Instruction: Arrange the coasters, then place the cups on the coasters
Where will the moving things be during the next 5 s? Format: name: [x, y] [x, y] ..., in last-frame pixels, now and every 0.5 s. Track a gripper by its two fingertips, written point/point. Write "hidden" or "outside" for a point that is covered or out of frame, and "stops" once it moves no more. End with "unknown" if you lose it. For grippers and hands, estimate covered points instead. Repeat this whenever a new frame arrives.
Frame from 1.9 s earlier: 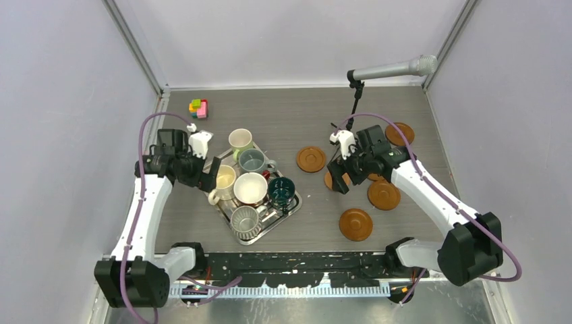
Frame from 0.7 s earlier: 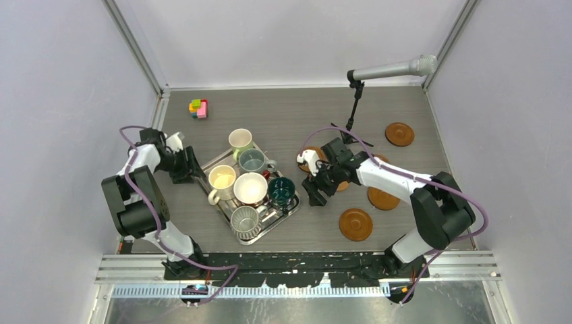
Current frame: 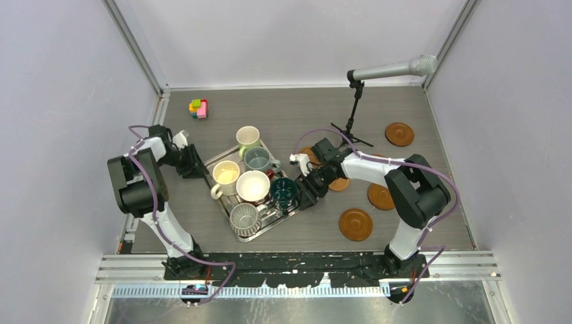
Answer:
metal tray: [252, 189] [255, 184] [247, 182] [236, 179] stops
cream yellow mug: [226, 176] [229, 169] [224, 163] [218, 157] stops
white cup with red handle: [253, 186] [254, 182] [244, 180] [234, 176] stops
dark teal mug: [283, 192] [283, 191] [271, 192] [256, 193] stops
ribbed grey mug: [245, 218] [242, 212] [228, 208] [213, 201] stops
microphone on tripod stand: [377, 102] [377, 102] [377, 102] [377, 102] [377, 102] [377, 102] [377, 102] [377, 102] [373, 97] [366, 88] [362, 84]
robot's left gripper: [203, 175]/[209, 172] [208, 160]/[213, 157] [209, 169]/[215, 165] [204, 158]/[209, 155] [190, 154]/[205, 146] [177, 139]/[199, 134] [197, 143]/[220, 143] stops
robot's right gripper: [301, 208]/[307, 201] [297, 208]/[302, 203] [288, 208]/[291, 207] [273, 199]/[275, 199] [274, 186]/[278, 185] [301, 184]/[311, 174] [349, 165]/[363, 159] [348, 154]/[359, 150] [345, 143]/[352, 140] [341, 134]/[348, 131] [336, 132]/[347, 129]

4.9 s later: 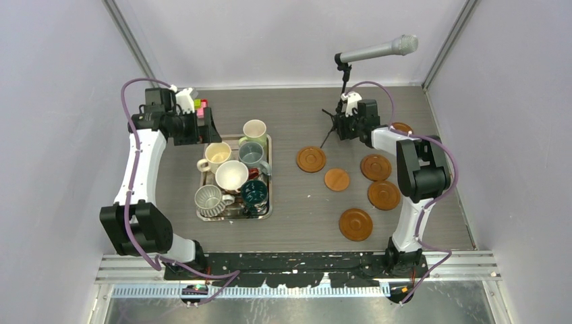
microphone on tripod stand: [363, 84] [355, 80] [346, 69] [341, 61] stops
brown wooden coaster: [376, 167] [376, 167] [376, 167] [376, 167] [376, 167] [376, 167] [376, 167] [376, 167] [376, 167] [368, 160] [358, 150]
robot's left gripper: [198, 142]/[221, 139] [198, 140]/[221, 138] [199, 140]/[221, 137] [198, 137]/[221, 136] [208, 136]/[231, 142] [263, 141]/[279, 161] [303, 158]/[314, 177] [307, 158]/[315, 177] [309, 160]/[314, 176] [309, 156]/[313, 167] [310, 151]/[314, 161]
robot's right gripper: [337, 132]/[347, 128] [329, 122]/[339, 119] [322, 114]/[332, 112] [317, 106]/[328, 104] [318, 113]/[333, 109] [350, 138]/[366, 134] [369, 159]/[384, 157] [371, 168]/[385, 166] [371, 168]/[384, 165] [358, 153]/[368, 151] [344, 140]/[353, 138]

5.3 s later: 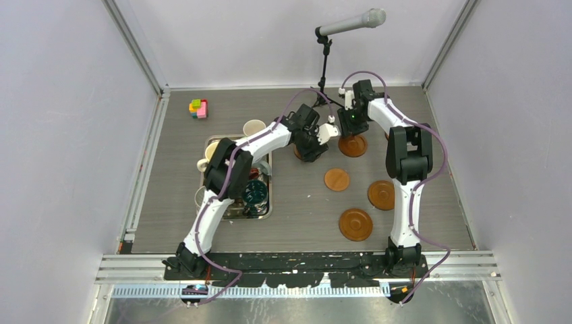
brown wooden coaster: [307, 149] [307, 145] [307, 145] [307, 145] [307, 145] [307, 145] [306, 139] stops
robot's left gripper: [310, 150]/[313, 160] [310, 143]/[315, 157] [308, 132]/[316, 151] [308, 138]/[317, 160] [302, 141]/[310, 160] [305, 139]/[311, 156] [305, 132]/[311, 148] [304, 129]/[312, 148] [297, 113]/[309, 135] [307, 154]/[316, 175] [339, 172]/[343, 196]
robot's right gripper: [342, 138]/[351, 136] [340, 138]/[349, 135] [340, 127]/[353, 125] [394, 125]/[411, 126] [358, 139]/[372, 137] [350, 145]/[364, 142] [350, 135]/[361, 133] [348, 132]/[361, 130] [372, 110]/[387, 109] [393, 159]/[407, 159] [388, 180]/[401, 179]

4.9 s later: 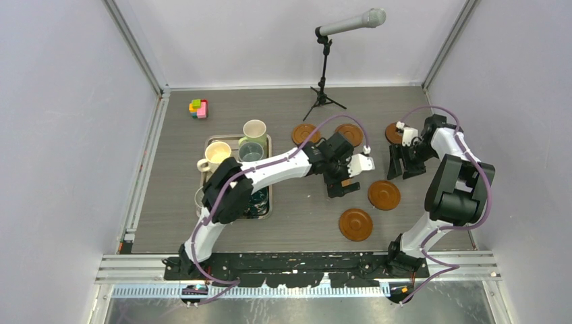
small light orange coaster: [337, 180] [334, 179] [325, 183] [314, 190] [307, 196] stops
brown wooden coaster: [383, 195] [383, 195] [383, 195] [383, 195] [383, 195] [383, 195] [383, 195] [383, 195] [383, 190] [382, 184] [378, 175]
brown wooden coaster: [356, 225] [356, 225] [356, 225] [356, 225] [356, 225] [356, 225] [352, 216] [334, 184] stops
robot's left gripper: [338, 171]/[342, 195] [347, 161]/[352, 185] [336, 166]/[342, 185] [318, 184]/[323, 203] [344, 194]/[348, 218] [352, 202]/[357, 224] [347, 193]/[351, 208] [326, 165]/[332, 178] [327, 167]/[333, 180] stops
robot's right gripper: [388, 178]/[402, 177] [387, 184]/[401, 183] [387, 184]/[401, 184] [386, 188]/[400, 187] [386, 190]/[399, 189] [387, 193]/[400, 193] [387, 195]/[401, 195] [387, 193]/[399, 192] [386, 192]/[398, 190] [385, 179]/[395, 179] [382, 174]/[392, 173]

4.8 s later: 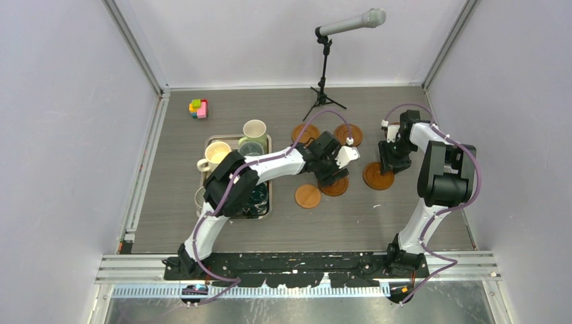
small light orange coaster: [307, 196] [307, 196] [307, 197] [306, 197] [306, 198] [306, 198] [309, 212] [330, 225] [345, 221] [355, 219] [357, 222]
robot's left gripper: [326, 169]/[333, 184] [324, 167]/[331, 182] [318, 163]/[326, 178] [314, 157]/[324, 177] [298, 173]/[305, 194] [298, 182]/[303, 197] [305, 204]/[306, 217] [343, 214]/[344, 223] [362, 208]/[363, 217] [366, 211]/[368, 220] [364, 207]/[367, 221]
robot's right gripper: [382, 174]/[392, 173] [382, 174]/[392, 173] [382, 174]/[392, 173] [378, 158]/[391, 157] [379, 157]/[393, 155] [381, 164]/[396, 163] [383, 165]/[398, 164] [394, 165]/[409, 166] [401, 168]/[415, 169] stops

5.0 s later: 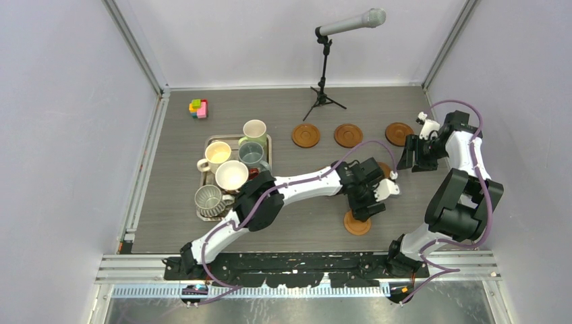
robot's left gripper: [361, 205]/[365, 220] [320, 138]/[331, 162] [219, 128]/[240, 143] [184, 142]/[201, 151] [187, 156]/[198, 167] [197, 161]/[205, 172] [202, 167]/[207, 175] [203, 166]/[208, 175] [205, 165]/[209, 172] [208, 167]/[210, 170] [202, 164]/[204, 167]
robot's right gripper: [398, 168]/[411, 170] [379, 165]/[395, 164] [355, 157]/[372, 153] [332, 147]/[347, 142] [335, 152]/[350, 147] [340, 156]/[356, 150] stops

